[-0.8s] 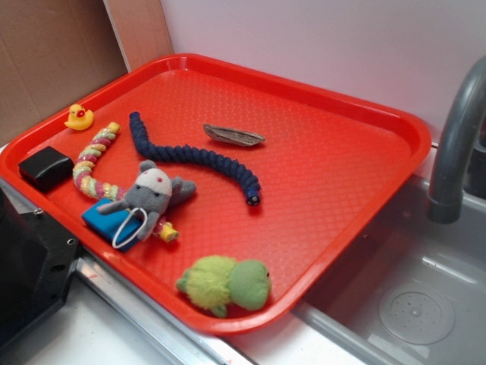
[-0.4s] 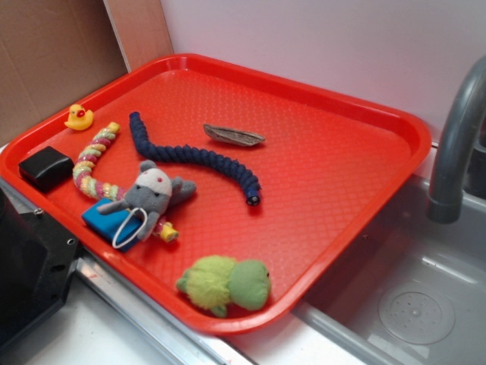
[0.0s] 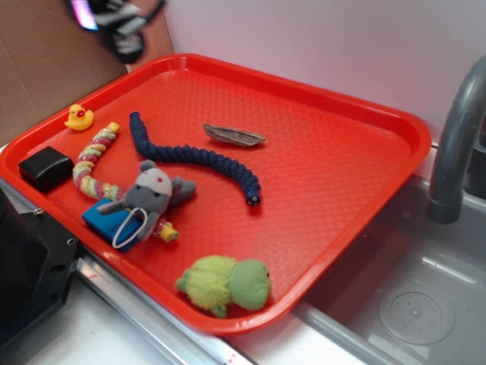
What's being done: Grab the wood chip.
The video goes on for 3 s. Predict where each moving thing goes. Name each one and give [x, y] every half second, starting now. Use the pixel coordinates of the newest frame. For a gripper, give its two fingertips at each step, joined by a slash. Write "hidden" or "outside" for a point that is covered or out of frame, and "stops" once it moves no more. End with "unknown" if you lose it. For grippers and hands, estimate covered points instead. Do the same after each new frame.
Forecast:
brown wood chip: [234, 135] [234, 135] [234, 135] [236, 132] [225, 116] [200, 90] hidden
robot's right gripper: [104, 35]/[134, 56] [195, 69]/[214, 97] [225, 120]/[234, 152] [227, 123]/[244, 150] [205, 126]/[220, 143] [167, 80]/[181, 91] [130, 7]/[152, 9]

